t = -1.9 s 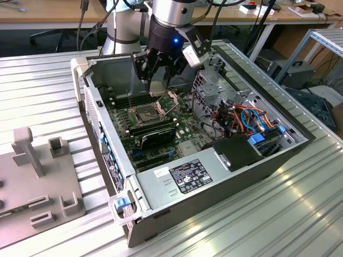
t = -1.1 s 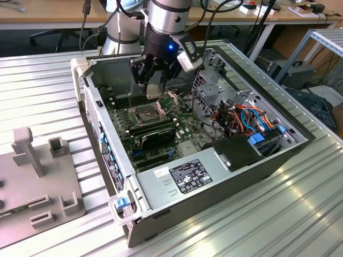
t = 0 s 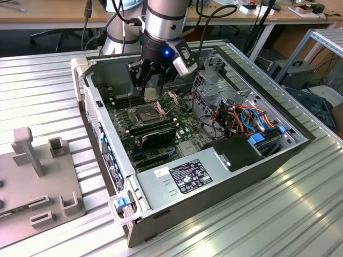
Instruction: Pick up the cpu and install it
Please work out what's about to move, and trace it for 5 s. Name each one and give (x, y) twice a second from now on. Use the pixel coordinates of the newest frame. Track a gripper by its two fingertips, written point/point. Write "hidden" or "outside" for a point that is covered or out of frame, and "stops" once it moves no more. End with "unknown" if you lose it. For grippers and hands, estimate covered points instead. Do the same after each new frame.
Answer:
gripper: (158, 92)/(143, 95) (158, 93)/(143, 95) (158, 93)/(143, 95) (158, 93)/(143, 96) (158, 94)/(143, 95) (159, 95)/(143, 95) (159, 96)/(143, 94) (159, 97)/(143, 94) (159, 97)/(143, 94) stops

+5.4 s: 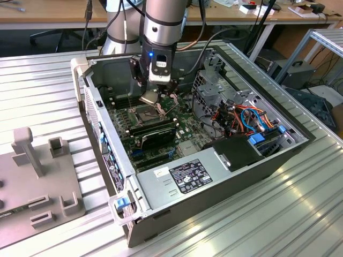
gripper: (159, 100)/(145, 93) (159, 101)/(145, 94) (159, 101)/(146, 93) (158, 102)/(146, 93) (158, 102)/(146, 93) (157, 103)/(148, 93) (157, 104)/(148, 93) (156, 105)/(149, 94) stops

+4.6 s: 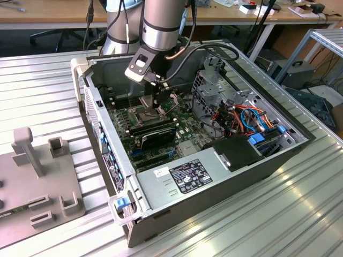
square silver CPU: (148, 101) (148, 101) (148, 102) (148, 104) (148, 106) (148, 108) stops
gripper: (155, 106)/(148, 96) (155, 106)/(148, 96) (155, 107)/(148, 96) (155, 108)/(148, 98) (155, 111)/(148, 100) (154, 113)/(147, 102) stops

